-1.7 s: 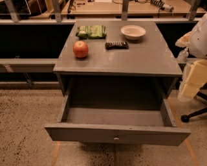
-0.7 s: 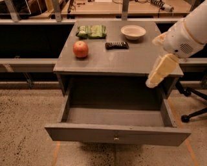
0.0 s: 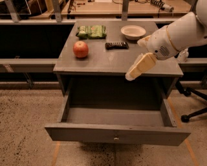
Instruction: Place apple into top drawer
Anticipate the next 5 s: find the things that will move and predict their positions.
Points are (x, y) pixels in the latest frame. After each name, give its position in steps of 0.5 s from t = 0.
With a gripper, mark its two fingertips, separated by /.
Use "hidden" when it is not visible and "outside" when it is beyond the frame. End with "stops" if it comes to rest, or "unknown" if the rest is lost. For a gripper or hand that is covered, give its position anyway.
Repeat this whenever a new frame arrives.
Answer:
red apple: (81, 49) (81, 49) (81, 49) (81, 49) (81, 49) (81, 49) (81, 49) (81, 49) (81, 49) (84, 48) (94, 52)
robot gripper: (128, 78)/(138, 42) (124, 77)/(136, 42) (113, 71)/(127, 39) (102, 65)/(118, 36) (97, 61)/(113, 34) (88, 59)/(105, 35) (79, 58)/(97, 35) (72, 56)/(89, 37) (71, 53)/(79, 41) (75, 51)/(82, 40) (84, 55)/(91, 44)

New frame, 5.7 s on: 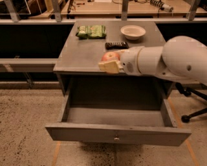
red apple: (111, 62) (112, 66) (113, 69) (113, 81) (114, 89) (114, 96) (113, 102) (112, 106) (115, 108) (118, 112) (116, 112)
robot gripper: (100, 66)/(108, 54) (100, 69)/(109, 57) (101, 73)/(110, 61) (102, 84)/(111, 72) (104, 93)/(111, 81) (105, 101)/(111, 88) (105, 107)/(111, 94) (105, 112)/(110, 98) (103, 114)/(113, 95) (104, 109)/(116, 90) (112, 94)/(116, 88)

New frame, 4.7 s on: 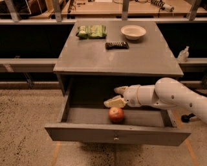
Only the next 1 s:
red apple: (116, 114) (117, 112) (121, 114)
robot gripper: (105, 103)/(115, 90) (116, 86)/(119, 81) (128, 64)/(127, 61)

